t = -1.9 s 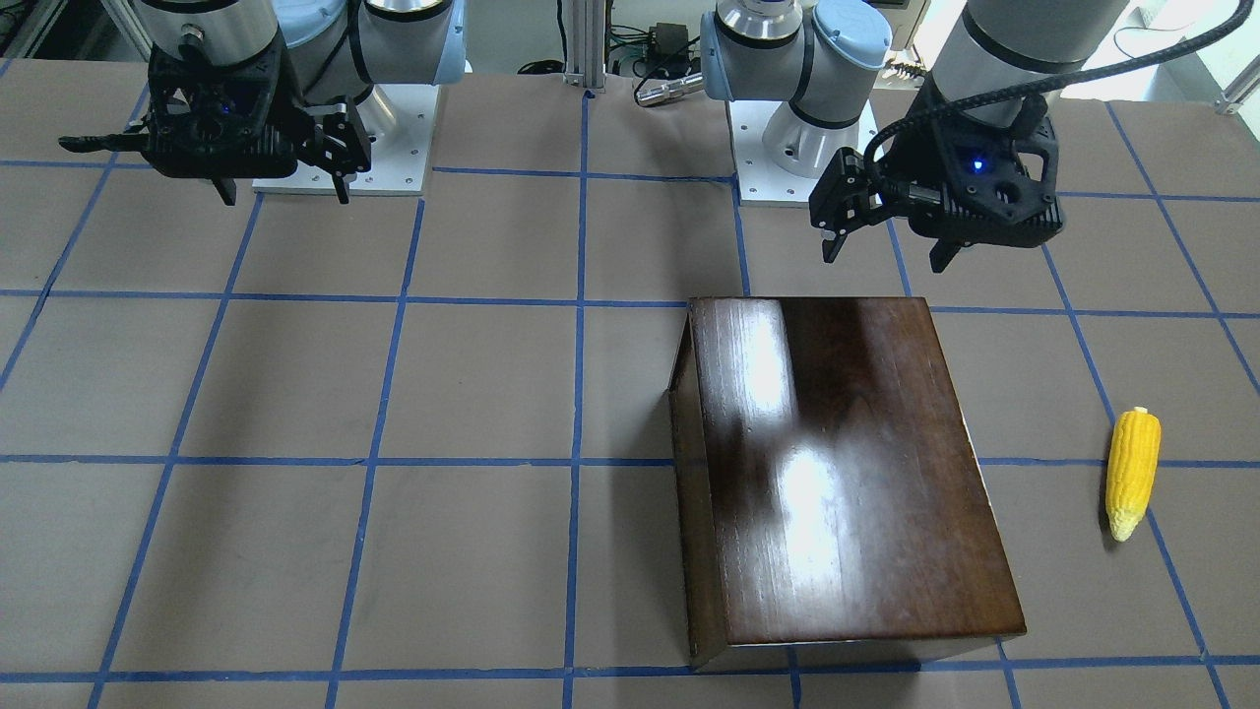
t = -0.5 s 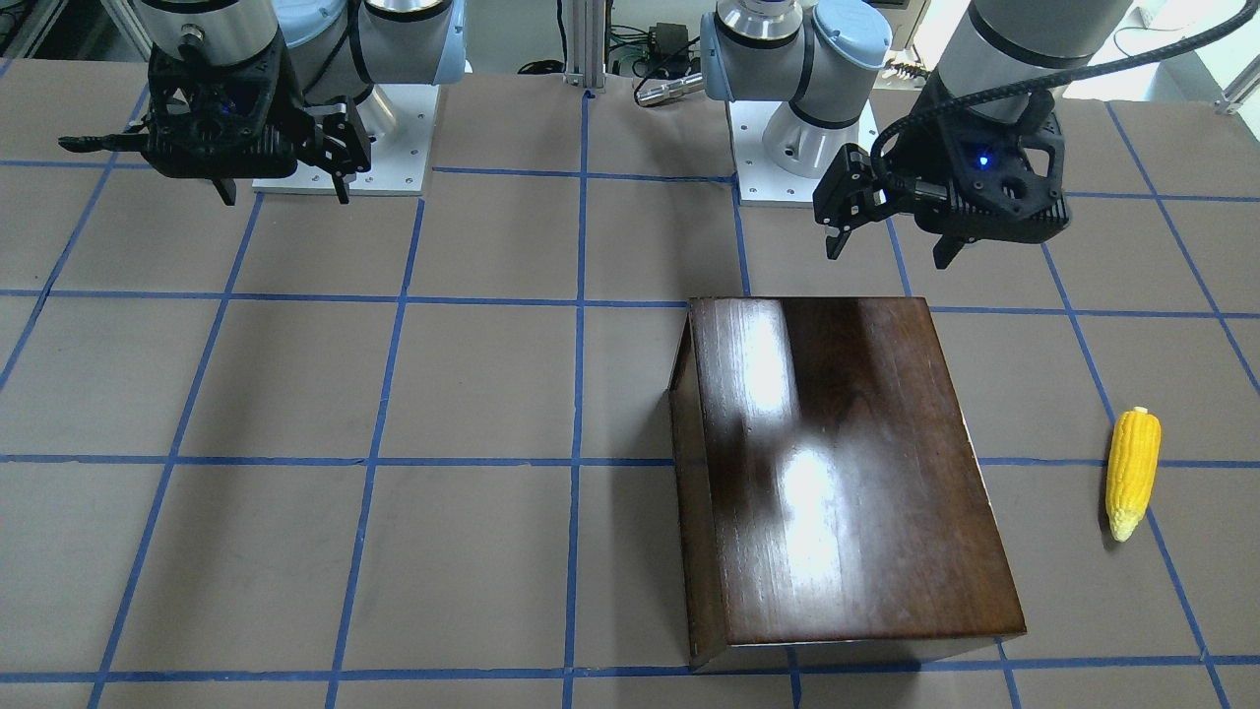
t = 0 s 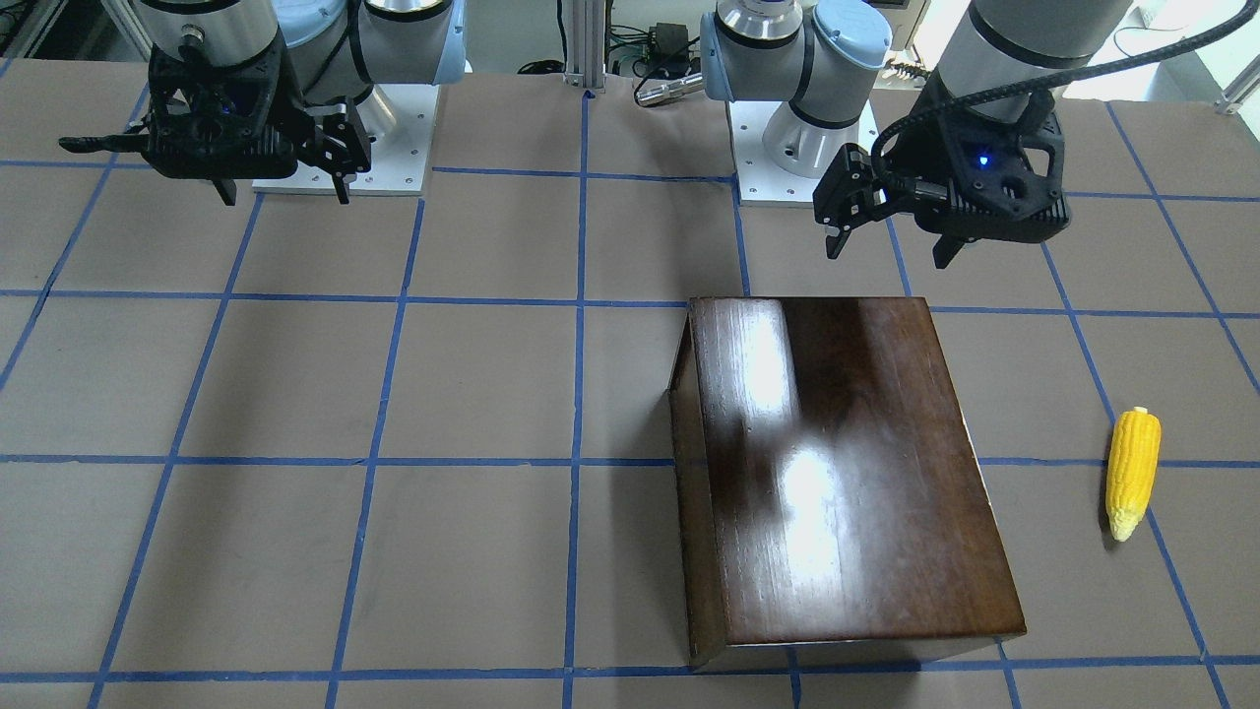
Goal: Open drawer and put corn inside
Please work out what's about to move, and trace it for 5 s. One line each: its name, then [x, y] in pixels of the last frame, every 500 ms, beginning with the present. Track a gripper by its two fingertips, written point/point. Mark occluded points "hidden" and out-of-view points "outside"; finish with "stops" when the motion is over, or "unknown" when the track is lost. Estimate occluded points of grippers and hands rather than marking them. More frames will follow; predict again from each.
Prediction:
robot's left gripper: [931, 263]/[833, 254] [949, 272]/[852, 265] [1057, 295]/[970, 303] [1132, 339]/[1049, 341] [1131, 396]/[1053, 392] [1077, 430]/[1015, 425] [1033, 439]/[978, 434] [1011, 443]/[959, 438] [1002, 448]/[951, 443] stops

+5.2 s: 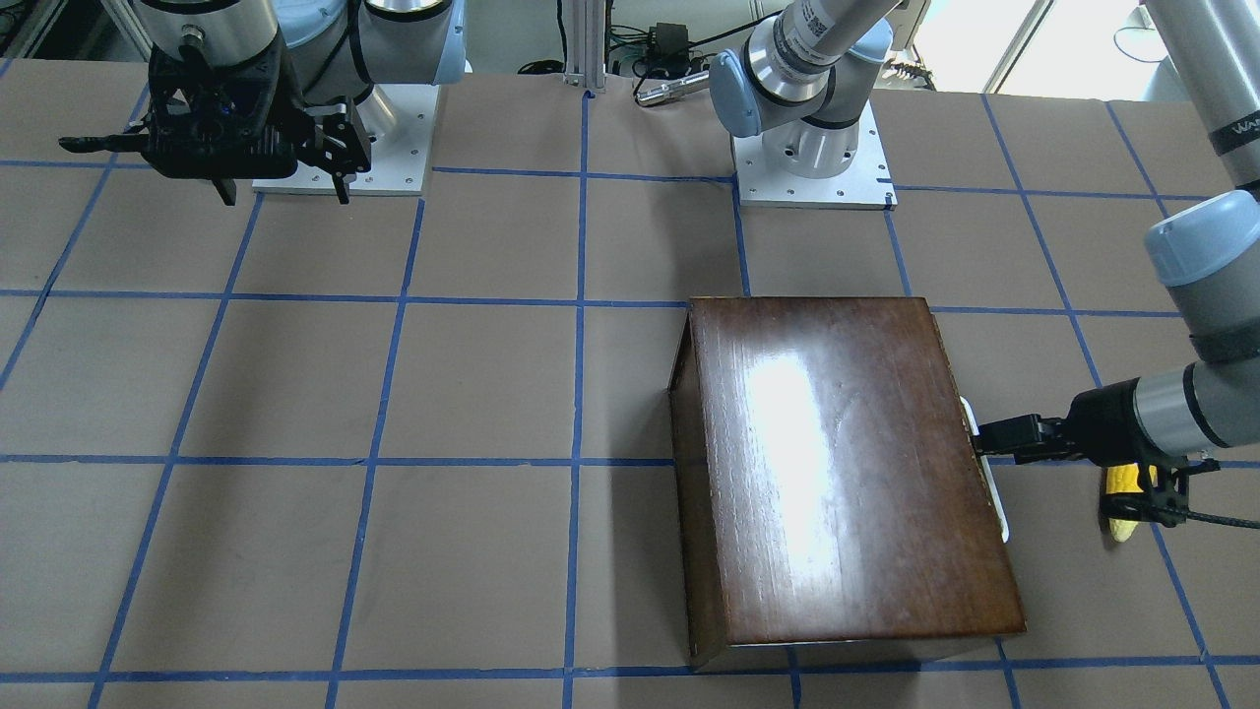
wooden drawer with pale interior: [911, 471] [928, 471] [948, 471] [969, 471] [989, 471] [1003, 471] [1014, 471] stops
robot's left gripper: [1010, 455]/[959, 450] [1024, 451]/[974, 447] [1038, 449]/[989, 443] [1066, 441]/[1015, 436] [1082, 437]/[1032, 432] [1099, 433]/[1050, 428] [1116, 430]/[1066, 426] [1126, 429]/[1074, 425] [1177, 426]/[1116, 423] [1224, 440]/[1151, 431] [1215, 451]/[1145, 441]

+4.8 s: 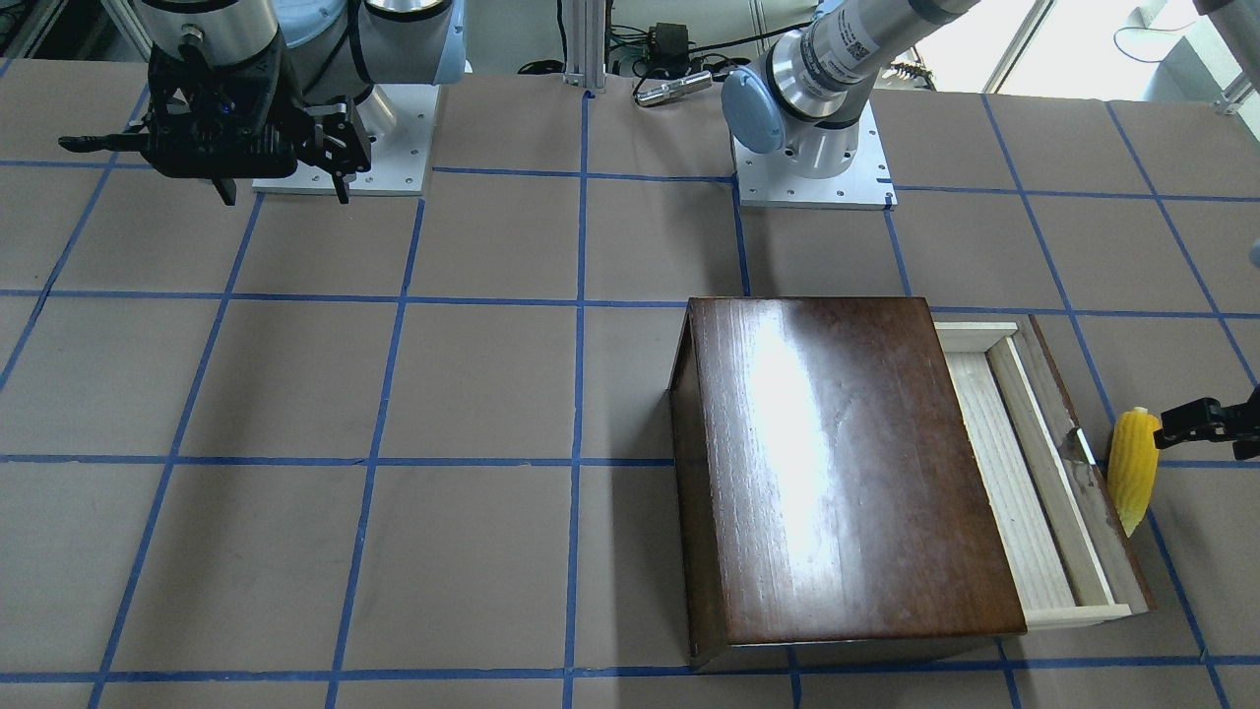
yellow corn cob: [1132, 473] [1132, 473] [1132, 473] [1132, 473] [1141, 476] [1151, 480] [1162, 482] [1179, 479] [1193, 473] [1197, 463] [1139, 456]
robot's left gripper: [1230, 451]/[1157, 441] [1198, 453]/[1130, 445] [1166, 458]/[1102, 450] [1157, 462]/[1094, 456] [1153, 464]/[1097, 459] [1128, 464]/[1117, 463] [1125, 464]/[1121, 463] [1130, 464]/[1126, 464] [1166, 451]/[1163, 451] [1150, 440]/[1146, 439] [1054, 435]/[1050, 434]

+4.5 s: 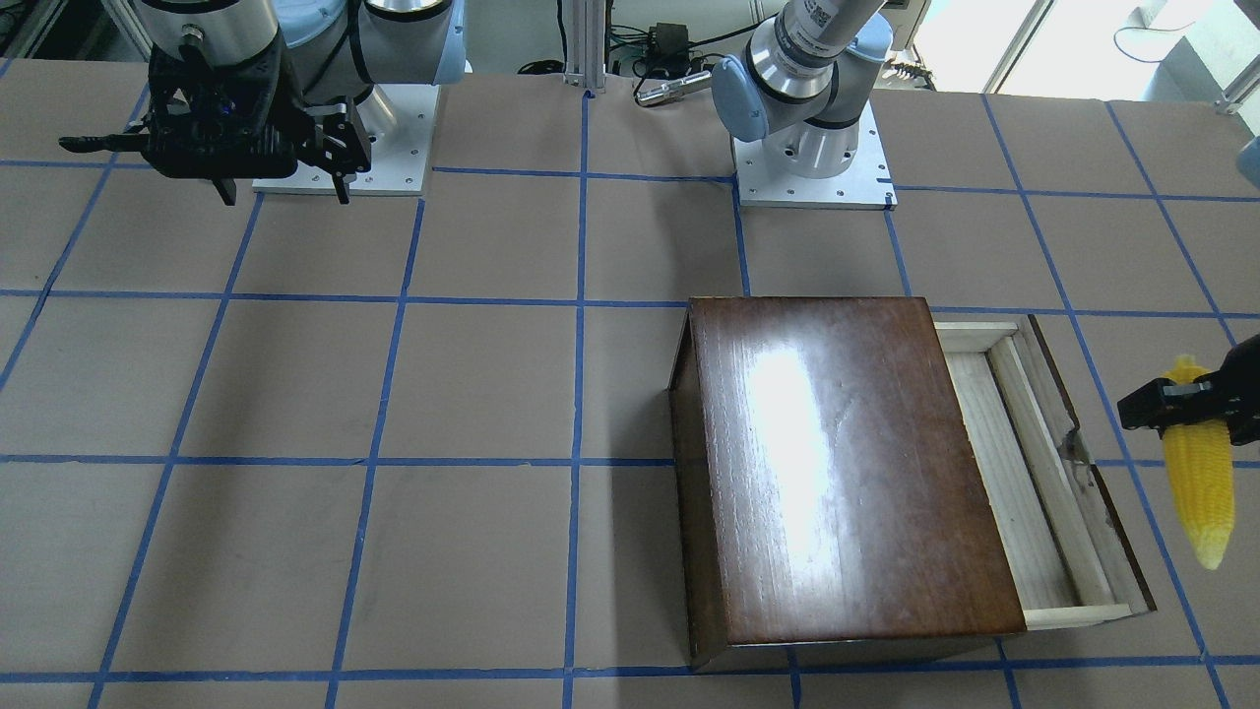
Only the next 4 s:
yellow corn cob: [1197, 463] [1136, 456] [1076, 448] [1027, 449] [1006, 453] stops
robot's left gripper: [1147, 439]/[1143, 439] [1050, 434]/[1046, 434] [1011, 421]/[1006, 421] [1036, 419]/[986, 419] [1059, 414]/[984, 414] [1067, 352]/[986, 352] [974, 286]/[883, 285] [887, 273]/[794, 272] [888, 267]/[792, 266]

